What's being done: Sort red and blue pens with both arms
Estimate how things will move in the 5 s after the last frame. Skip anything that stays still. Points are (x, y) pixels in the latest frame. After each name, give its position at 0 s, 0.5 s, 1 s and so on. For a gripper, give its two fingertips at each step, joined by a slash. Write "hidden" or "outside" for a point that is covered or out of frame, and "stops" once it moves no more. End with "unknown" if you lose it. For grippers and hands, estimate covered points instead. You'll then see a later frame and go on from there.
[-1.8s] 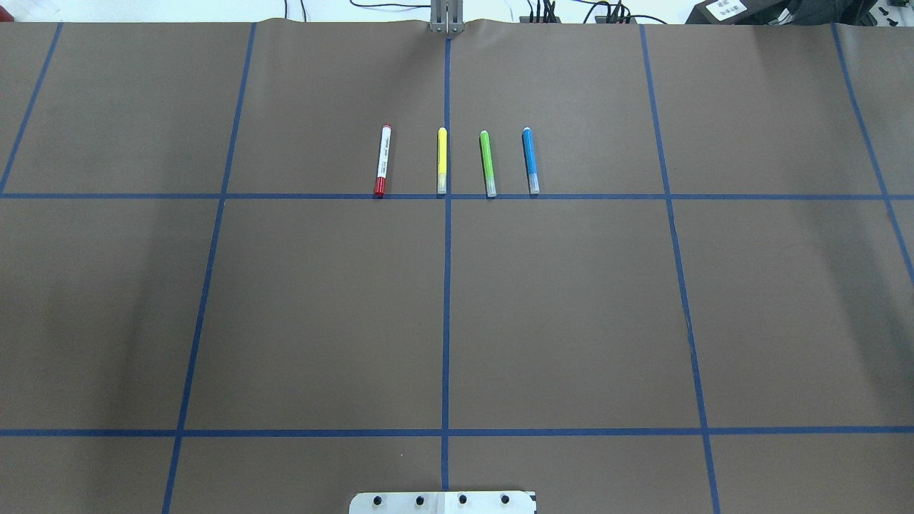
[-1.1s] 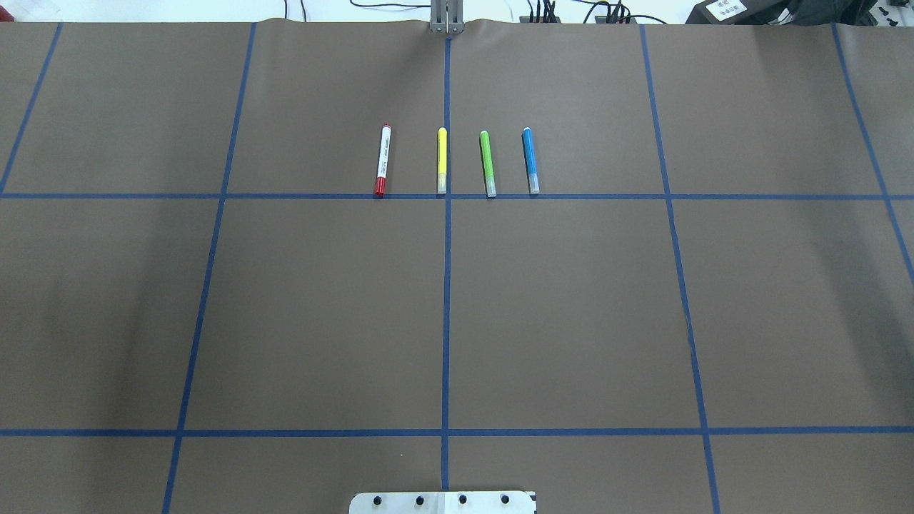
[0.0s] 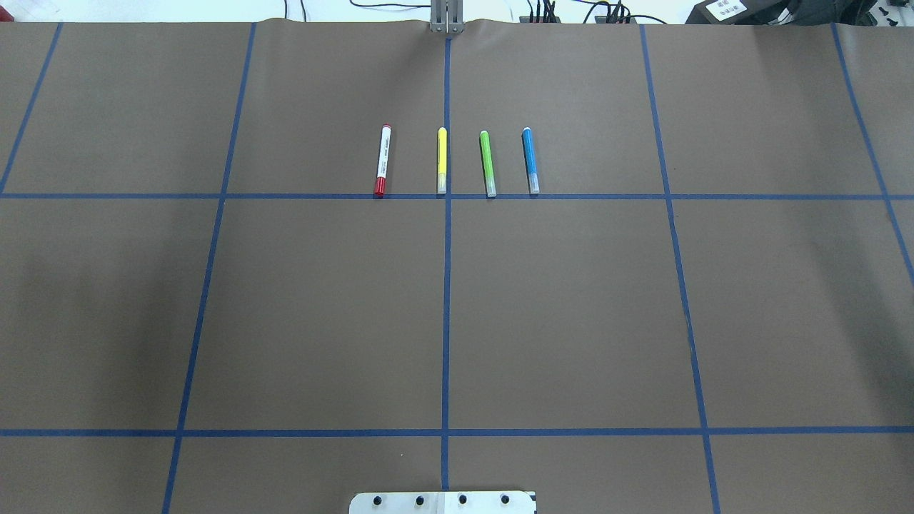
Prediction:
white marker with red cap: (383, 161) (383, 161) (383, 161) (383, 161) (383, 161) (383, 161) (383, 161) (383, 161) (383, 161) (378, 152) (368, 131)
robot's left gripper: outside outside (33, 75)/(84, 89) (208, 79)/(259, 84) (307, 115)/(358, 119) (345, 152)/(392, 153) (352, 165)/(396, 167) (360, 174)/(400, 176) (365, 179)/(397, 181) (376, 181)/(388, 182) (366, 158)/(375, 158)
robot's right gripper: outside outside (886, 166)/outside (835, 162)/(889, 160) (766, 163)/(818, 162) (748, 162)/(800, 161) (739, 162)/(791, 161) (735, 159)/(787, 159) (733, 159)/(785, 158) (732, 158)/(784, 157) (725, 153)/(777, 152)

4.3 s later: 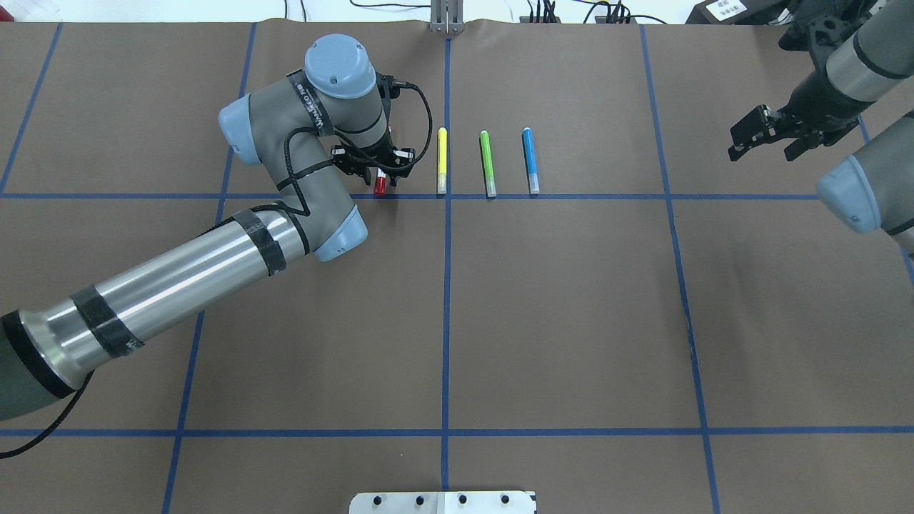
white marker with red cap: (383, 161) (372, 141) (349, 113) (301, 83) (271, 69) stops
robot's left gripper: (369, 180)/(394, 182) (376, 176)/(385, 176) (346, 134)/(355, 134) (292, 103)/(301, 103) (266, 91)/(275, 91) stops
robot's right gripper: (732, 158)/(784, 157) (731, 157)/(783, 157) (702, 147)/(754, 147) (611, 150)/(664, 153) (560, 154)/(611, 155) (534, 160)/(582, 157) (520, 172)/(566, 168) (520, 178)/(559, 174) (518, 176)/(549, 173) (521, 177)/(544, 174) (523, 179)/(543, 176)

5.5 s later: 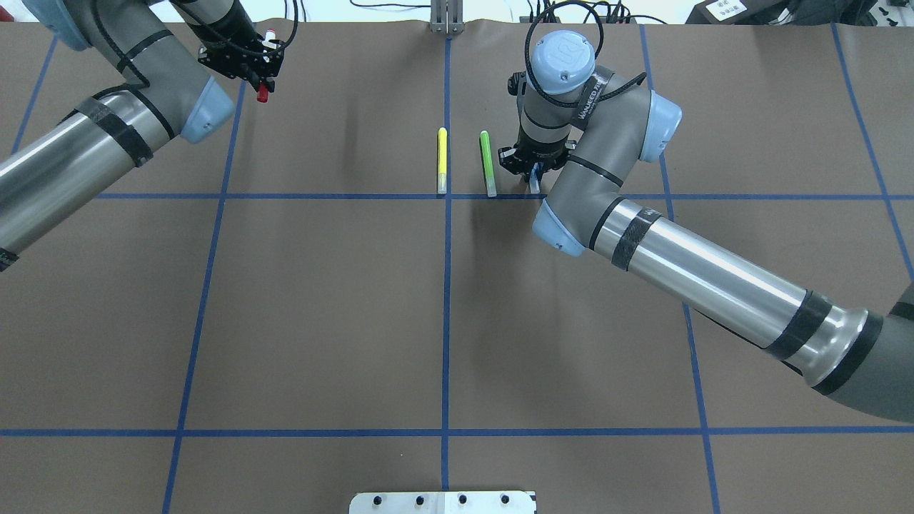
white marker with red cap: (267, 66) (264, 65) (245, 59) (172, 40) (100, 34) hidden hidden hidden hidden hidden hidden
blue pen: (530, 161) (533, 138) (548, 107) (621, 107) (707, 127) (814, 150) (905, 170) hidden hidden hidden hidden
robot's left gripper: (263, 90)/(272, 90) (262, 90)/(271, 90) (241, 83)/(250, 83) (170, 62)/(179, 63) (80, 53)/(91, 55) outside outside outside outside outside outside
robot's right gripper: (528, 179)/(537, 178) (527, 154)/(536, 154) (543, 126)/(552, 125) (618, 128)/(627, 126) (712, 148)/(722, 144) (826, 172)/(837, 166) outside outside outside outside outside

